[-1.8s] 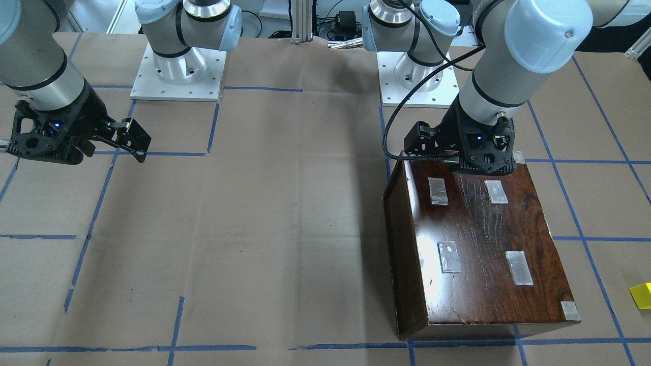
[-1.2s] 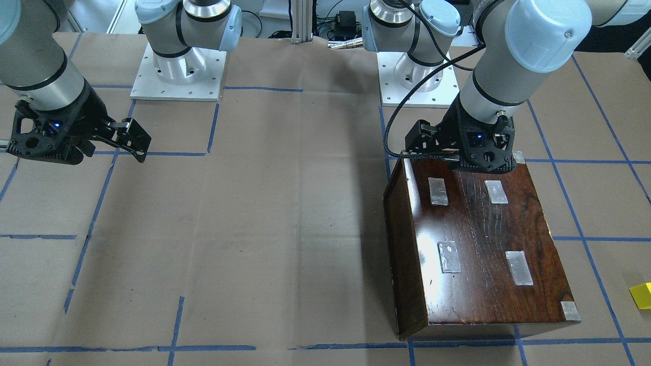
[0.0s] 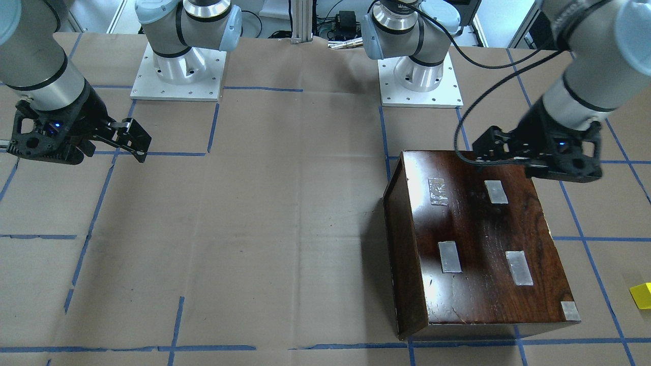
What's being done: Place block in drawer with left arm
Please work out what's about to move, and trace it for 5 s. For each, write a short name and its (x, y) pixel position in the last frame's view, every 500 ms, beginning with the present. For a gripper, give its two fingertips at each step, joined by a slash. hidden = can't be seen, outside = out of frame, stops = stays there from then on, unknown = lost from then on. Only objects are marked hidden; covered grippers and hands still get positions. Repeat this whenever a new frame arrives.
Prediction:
robot's left gripper: (519, 173)/(473, 168) (606, 191)/(564, 188) (621, 213)/(587, 212) (593, 227)/(564, 221) (575, 228)/(548, 222) (566, 230)/(541, 224) (563, 232)/(538, 226) (559, 237)/(535, 231) (562, 244)/(538, 237) (565, 249)/(540, 242) (567, 247)/(542, 241)

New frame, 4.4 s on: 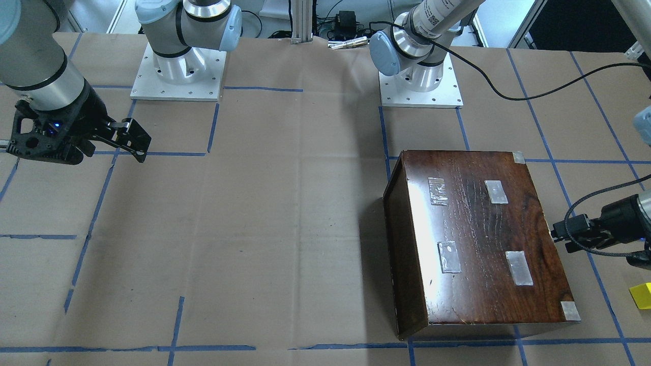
light wooden drawer: hidden hidden (494, 240) (509, 240) (520, 240) (532, 240) (540, 240) (546, 240) (551, 240) stops
robot's left gripper: (564, 248)/(540, 242) (567, 248)/(541, 241) (575, 244)/(548, 238) (591, 243)/(563, 239) (610, 238)/(581, 235) (621, 237)/(592, 234) (626, 236)/(597, 233) (633, 235)/(603, 232) (640, 233)/(609, 230) outside/(632, 235) outside

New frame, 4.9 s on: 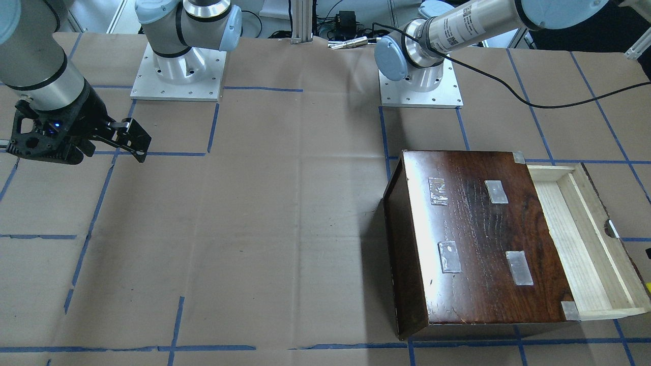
yellow block: (644, 296) hidden hidden hidden hidden hidden hidden (602, 218) (577, 230) (573, 232) (570, 233)
robot's left gripper: outside/(650, 255) outside outside/(644, 291) outside/(638, 296) outside/(641, 297) outside outside/(644, 222) (600, 219)/(579, 218) (579, 234)/(557, 232) (575, 239)/(554, 238) (571, 240)/(550, 238)

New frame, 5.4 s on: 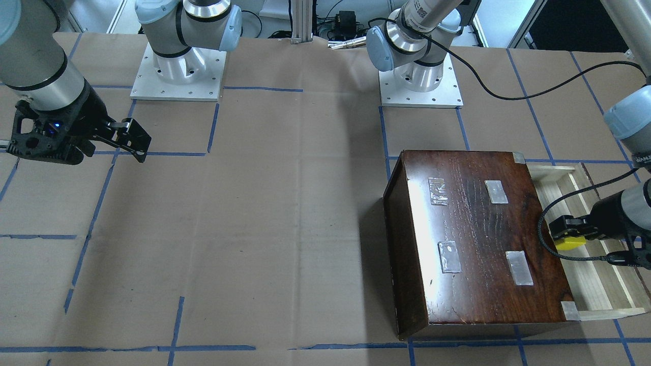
robot's left gripper: (568, 239)/(547, 238) (577, 238)/(547, 236) (601, 222)/(562, 220) (566, 195)/(521, 194) (498, 168)/(453, 169) (468, 159)/(422, 159) (456, 153)/(411, 151) (452, 158)/(407, 156) stops

